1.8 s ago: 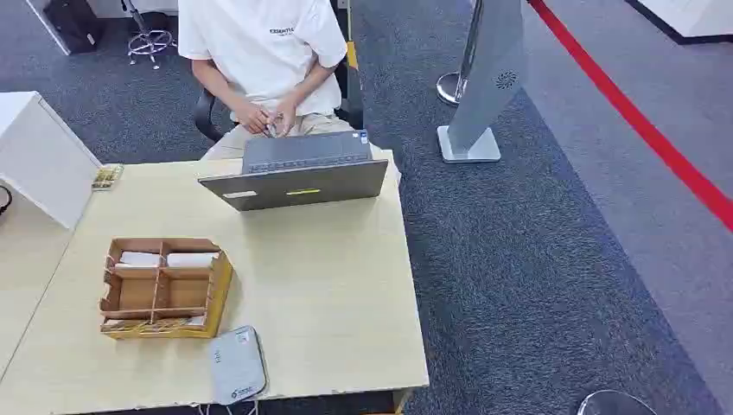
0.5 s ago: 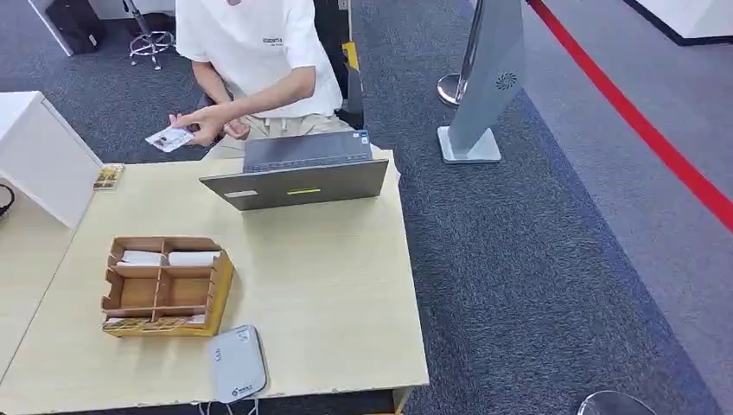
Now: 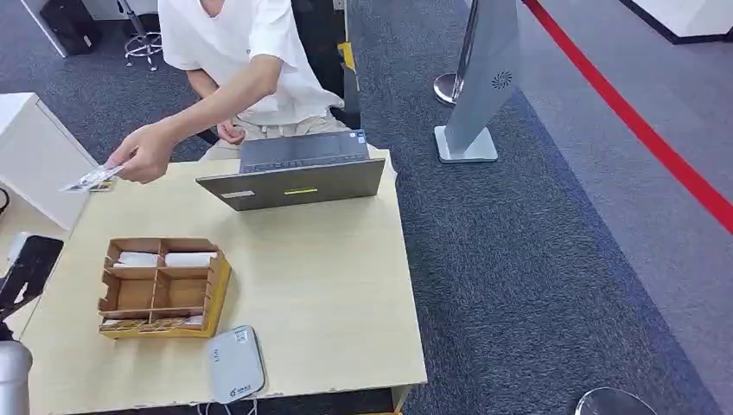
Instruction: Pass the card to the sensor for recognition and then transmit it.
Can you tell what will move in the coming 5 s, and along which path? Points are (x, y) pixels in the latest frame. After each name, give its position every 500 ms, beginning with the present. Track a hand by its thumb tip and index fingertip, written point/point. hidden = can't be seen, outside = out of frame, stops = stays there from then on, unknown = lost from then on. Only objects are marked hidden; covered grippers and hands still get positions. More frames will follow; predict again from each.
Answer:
white ID card: (92, 179) (40, 240) (35, 250) hidden hidden (226, 246) (226, 273) (224, 322) (231, 354) (242, 368) (245, 374)
robot hand: outside (23, 271)/(0, 252) (38, 258)/(14, 249) (42, 242)/(29, 232) (116, 237)/(112, 225) (200, 245)/(200, 232) (223, 279)/(224, 268) (218, 329)/(220, 317) (224, 360)/(227, 348) (237, 374)/(239, 362) (243, 378)/(244, 366)
human hand on the left: (243, 132)/(238, 141) (238, 134)/(234, 143) (240, 133)/(236, 142) (241, 133)/(237, 141) (244, 133)/(238, 141) (250, 130)/(245, 138) (252, 126)/(249, 136) (253, 125)/(250, 135) (258, 125)/(254, 133) stops
human hand on the right: (109, 166)/(111, 172) (50, 219)/(56, 224) (50, 227)/(53, 234) (59, 161)/(60, 168) outside outside outside outside outside outside outside

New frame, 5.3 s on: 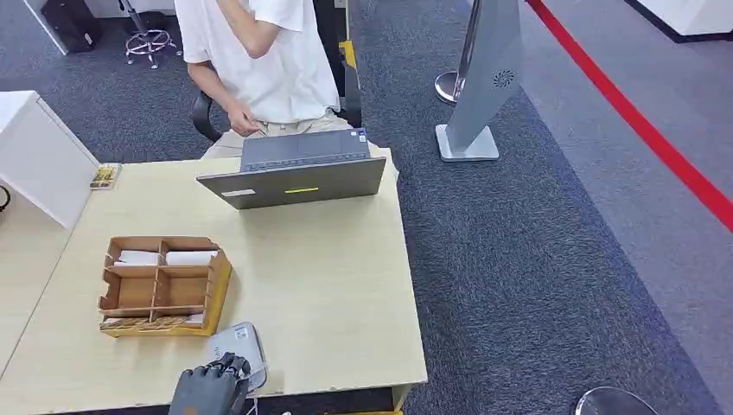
white ID card: (247, 375) (224, 344) (143, 238) (76, 158) (74, 146) (106, 155) (146, 169) (187, 184) (195, 187) stops
robot hand: (244, 377)/(245, 366) (222, 348)/(222, 337) (135, 251)/(133, 240) (68, 171)/(64, 158) (64, 158)/(58, 142) (93, 215)/(87, 188) (130, 290)/(124, 249) (168, 366)/(161, 310) (161, 375)/(149, 316) (145, 367)/(129, 307) (138, 352)/(120, 292)
human hand on the right: outside outside outside (90, 144)/(59, 120) (87, 149)/(56, 129) (125, 136)/(100, 125) (173, 117)/(155, 119) (221, 99)/(211, 113) (234, 98)/(226, 116) (238, 101)/(229, 120) (238, 101)/(231, 120)

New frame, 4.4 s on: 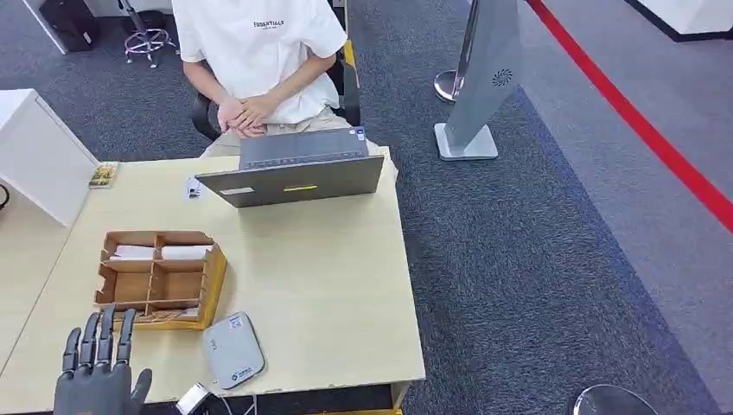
yellow-brown patterned card: (149, 318) (149, 318) (149, 318) (149, 318) (149, 318) (149, 318) (149, 318) (150, 317) (156, 312) (155, 307) (150, 301)
robot hand: (147, 370)/(131, 310) (139, 355)/(122, 295) (132, 340)/(113, 280) (125, 326)/(104, 265) (132, 325)/(113, 265) (148, 328)/(131, 271) (161, 329)/(148, 271) (168, 324)/(160, 280) (161, 316)/(159, 298) (157, 313)/(157, 298) (151, 307)/(152, 293)

